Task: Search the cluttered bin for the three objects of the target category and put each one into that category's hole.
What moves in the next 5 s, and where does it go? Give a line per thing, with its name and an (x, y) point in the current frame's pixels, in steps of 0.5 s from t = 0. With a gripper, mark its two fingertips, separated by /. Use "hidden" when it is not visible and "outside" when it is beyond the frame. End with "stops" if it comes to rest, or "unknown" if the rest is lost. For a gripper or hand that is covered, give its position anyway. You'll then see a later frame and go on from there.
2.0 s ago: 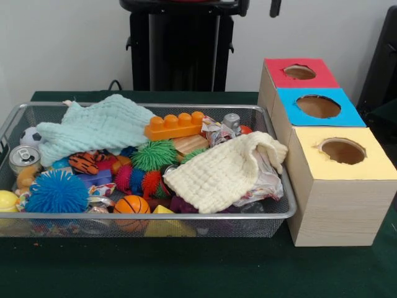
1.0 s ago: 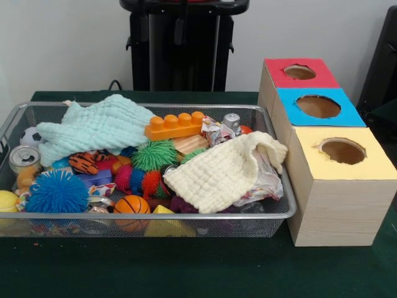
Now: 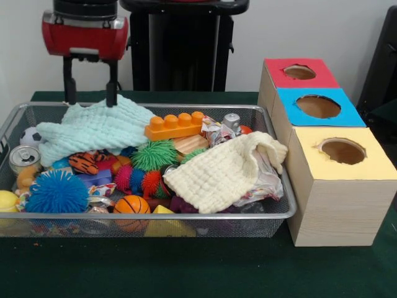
gripper: (100, 105)/(70, 103) (49, 144)/(17, 143) (21, 165)/outside (22, 172)/outside (38, 174)/(7, 174) (40, 174)/(10, 175) (43, 174)/(15, 175) (51, 183)/(24, 185) (53, 184)/(26, 186) (50, 183)/(23, 185) (44, 182)/(18, 184)

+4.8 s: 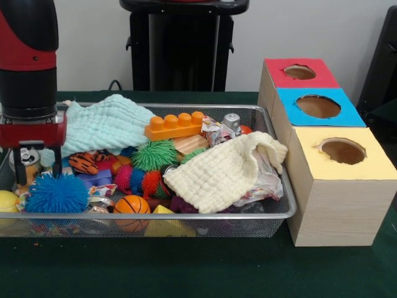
tan plush bear: (27, 180) (27, 180) (27, 180) (27, 180) (26, 180) (24, 181) (26, 181) (29, 181) (29, 181) (30, 176) (36, 167)
gripper: (48, 183)/(21, 185) (38, 181)/(11, 182) (37, 183)/(12, 184) (37, 184)/(11, 185) (33, 184)/(7, 186) (27, 188)/(1, 189) (34, 196)/(9, 197) (31, 200)/(29, 200) (31, 200)/(28, 200) (30, 192)/(27, 193) (36, 181)/(33, 181)

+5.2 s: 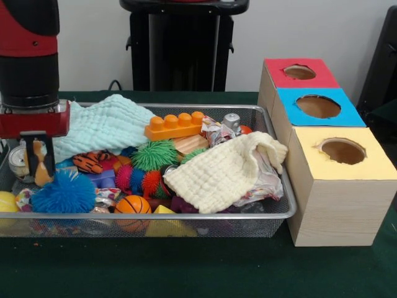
tan plush bear: (39, 164) (57, 150) (90, 140) (127, 112) (151, 86) (184, 62) (233, 39) (272, 38) (290, 46) (296, 45) (305, 54)
gripper: (38, 177)/(36, 178) (59, 162)/(56, 162) (99, 148)/(96, 148) (136, 123)/(133, 123) (160, 95)/(157, 96) (195, 71)/(193, 71) (245, 47)/(243, 47) (286, 44)/(284, 45) (301, 55)/(299, 55) (304, 51)/(302, 52) (316, 60)/(314, 60)

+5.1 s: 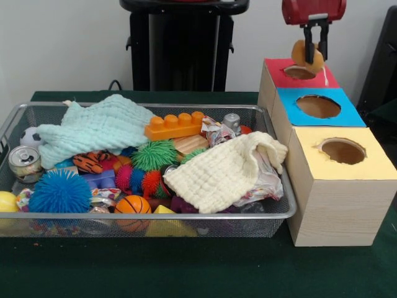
tan plush bear: (308, 57) (310, 71) (307, 74) (304, 70) (305, 69) (305, 69) (308, 69) (306, 70) hidden hidden hidden
gripper: (318, 63)/(316, 63) (319, 76)/(317, 76) (314, 79)/(312, 79) (309, 74)/(307, 74) (310, 74)/(308, 74) (310, 74)/(308, 74) (319, 73)/(298, 76) (317, 73)/(297, 76) (312, 61)/(292, 64) (312, 49)/(292, 52) (320, 53)/(297, 55)

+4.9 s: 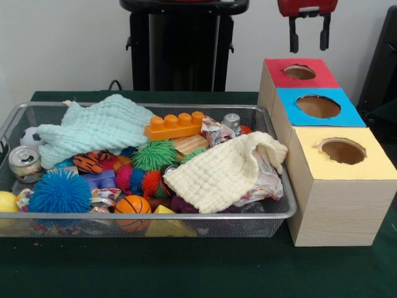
gripper: (321, 51)/(299, 53) (308, 59)/(283, 61) (276, 78)/(250, 80) (243, 105)/(218, 108) (198, 132)/(173, 135) (177, 140)/(152, 144) (163, 147)/(138, 152) (136, 156)/(111, 160) (123, 155)/(98, 158) (116, 149)/(93, 151) (115, 145)/(93, 146)

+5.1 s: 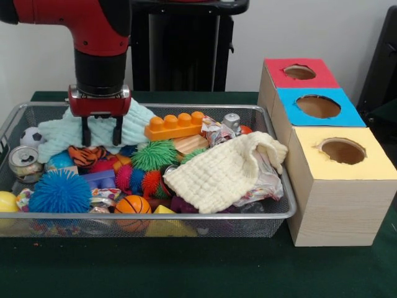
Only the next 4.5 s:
tiger-striped plush toy: (86, 155) (80, 152) (76, 151) (75, 152) (79, 154) (83, 156) (89, 161) (96, 163) (97, 164) (94, 166)
light blue cloth: (97, 127) (95, 125) (91, 124) (88, 124) (90, 125) (92, 126) (93, 127) stops
orange building block: (175, 127) (171, 127) (168, 128) stops
gripper: (110, 145)/(88, 146) (96, 141)/(74, 142) (86, 137)/(63, 136) (70, 143)/(47, 142) (71, 153)/(47, 152) (80, 154)/(56, 154) (94, 159)/(72, 160) (103, 164)/(81, 165) (105, 170)/(83, 172) (99, 176)/(81, 178)

